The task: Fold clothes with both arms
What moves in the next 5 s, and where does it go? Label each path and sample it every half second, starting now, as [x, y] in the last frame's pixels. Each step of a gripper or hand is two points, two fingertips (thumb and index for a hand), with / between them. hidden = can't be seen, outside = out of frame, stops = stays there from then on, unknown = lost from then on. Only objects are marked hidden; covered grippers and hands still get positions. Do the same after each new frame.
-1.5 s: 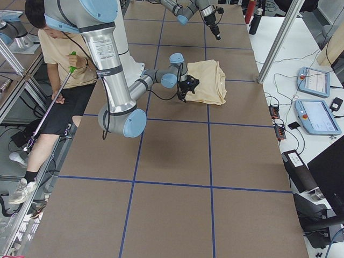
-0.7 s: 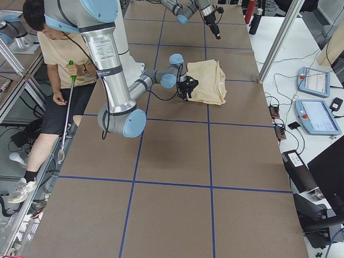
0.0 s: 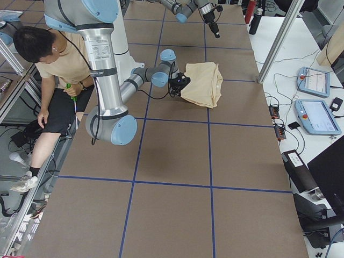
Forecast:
pale yellow garment: [203, 84] [190, 87] [177, 90] [164, 92] stops
hand on the left: [46, 123]/[44, 128] [42, 131]/[40, 136] [38, 140]/[36, 144] [34, 148]/[32, 153] [39, 137]/[38, 143] [46, 135]/[46, 142] [53, 135]/[54, 142] [54, 136]/[54, 143] [48, 139]/[46, 146] [41, 141]/[38, 147] [39, 136]/[36, 142]
robot's left gripper: [218, 37]/[219, 38] [208, 36]/[210, 36] [193, 38]/[195, 38] [178, 46]/[181, 47] [171, 58]/[173, 60] [172, 63]/[174, 65] [171, 65]/[174, 68] [170, 66]/[172, 69] [170, 68]/[171, 70] [171, 70]/[171, 71] [175, 67]/[175, 67]
robot's right gripper: [180, 96]/[180, 96] [148, 89]/[148, 89] [132, 85]/[127, 88] [163, 70]/[153, 78] [186, 74]/[177, 83] [189, 76]/[180, 86] [189, 77]/[180, 86] [189, 78]/[180, 87] stops

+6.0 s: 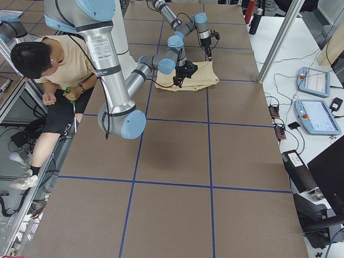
hand on the left: [54, 100]/[53, 103] [58, 98]/[56, 101] [60, 96]/[58, 99] [62, 93]/[60, 98] [64, 91]/[61, 96] [66, 90]/[63, 95] [67, 90]/[64, 95] [68, 90]/[65, 95] [63, 93]/[59, 98] [58, 95]/[51, 101] [57, 96]/[52, 99]
robot's left gripper: [213, 60]/[213, 61] [217, 53]/[219, 56] [211, 46]/[213, 48] stops
robot's right gripper: [189, 78]/[181, 87] [186, 76]/[178, 84] [175, 74]/[166, 81] [171, 78]/[162, 85] [170, 80]/[163, 85] [167, 83]/[166, 83] [167, 81]/[167, 81] [166, 82]/[166, 82] [168, 80]/[162, 85] [168, 81]/[162, 85] [166, 83]/[165, 84]

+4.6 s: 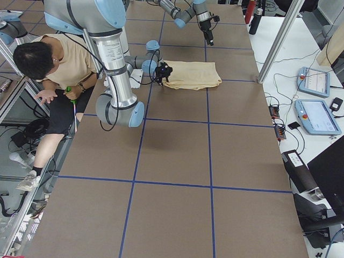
hand on the left: [56, 96]/[49, 102] [58, 96]/[54, 100] [64, 98]/[62, 102] [70, 100]/[71, 105] [72, 99]/[73, 105] stops
hand on the right: [65, 92]/[67, 96] [64, 91]/[66, 96] [63, 92]/[65, 97] [62, 93]/[65, 98] [61, 94]/[64, 99] [59, 95]/[62, 99] [58, 95]/[61, 99] [58, 95]/[61, 99] [58, 94]/[60, 99] stops
robot's left gripper: [210, 45]/[212, 46] [210, 44]/[212, 46] [207, 42]/[210, 42] [191, 45]/[195, 44] [168, 56]/[173, 58] [159, 61]/[163, 63] [158, 62]/[161, 64] [159, 63]/[161, 64] [160, 64]/[160, 64] [159, 60]/[159, 60] [161, 51]/[161, 51]
robot's right gripper: [168, 81]/[162, 85] [166, 83]/[165, 83] [166, 82]/[166, 82] [165, 83]/[164, 84] [164, 83]/[163, 84] [164, 83]/[163, 83] [164, 83]/[163, 83] [164, 83]/[163, 83] [164, 83]/[163, 83] [162, 83]/[162, 83] [163, 76]/[162, 76]

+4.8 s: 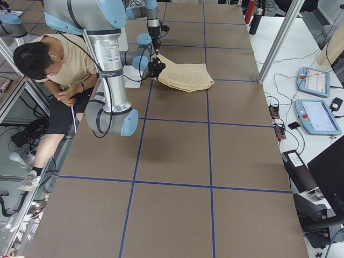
pale yellow garment: [184, 75] [189, 76] [193, 77] [197, 78] [199, 78] stops
hand on the left: [74, 100]/[73, 105] [74, 100]/[74, 106] [70, 98]/[69, 104] [66, 96]/[62, 101] [63, 94]/[58, 99] [64, 97]/[61, 102] [64, 98]/[62, 103] outside outside outside [69, 94]/[67, 97]
hand on the right: [60, 92]/[60, 98] [59, 92]/[60, 98] [59, 90]/[60, 96] [59, 88]/[60, 93] [59, 86]/[60, 91] [58, 86]/[61, 92] [58, 87]/[61, 92] outside outside outside [62, 83]/[63, 89]
robot's left gripper: [158, 55]/[158, 55] [174, 50]/[174, 51] [195, 52]/[195, 52] [204, 57]/[204, 57] [211, 56]/[214, 57] [214, 48]/[216, 50] [216, 30]/[215, 32] [215, 9]/[213, 12] outside/[206, 1] outside outside
robot's right gripper: [159, 79]/[158, 80] [174, 75]/[174, 75] [195, 78]/[195, 78] [210, 82]/[209, 83] [228, 77]/[223, 82] [233, 78]/[227, 87] [240, 97]/[236, 109] [235, 131]/[236, 148] [217, 157]/[220, 175] [211, 159]/[213, 178] [206, 156]/[208, 175]

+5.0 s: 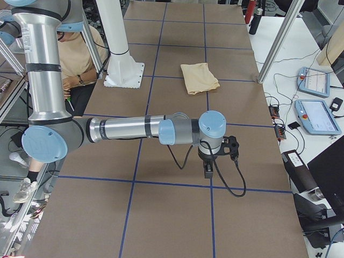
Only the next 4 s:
hand on the left: [69, 94]/[67, 97] [66, 85]/[64, 90] [62, 77]/[61, 83] [62, 70]/[61, 76] [67, 63]/[68, 69] [70, 63]/[71, 68] [69, 70]/[68, 75] [65, 81]/[64, 86] [62, 93]/[59, 97]
hand on the right: [62, 83]/[63, 89] [65, 85]/[66, 91] [68, 88]/[69, 93] [70, 88]/[72, 93] [72, 82]/[74, 89] [70, 81]/[72, 88] [65, 79]/[67, 87] [58, 76]/[60, 83] [52, 73]/[54, 79]
robot's right gripper: [205, 155]/[207, 175] [188, 155]/[190, 174] [181, 152]/[183, 170] [178, 150]/[179, 168] [179, 148]/[181, 166] [179, 148]/[181, 165] stops

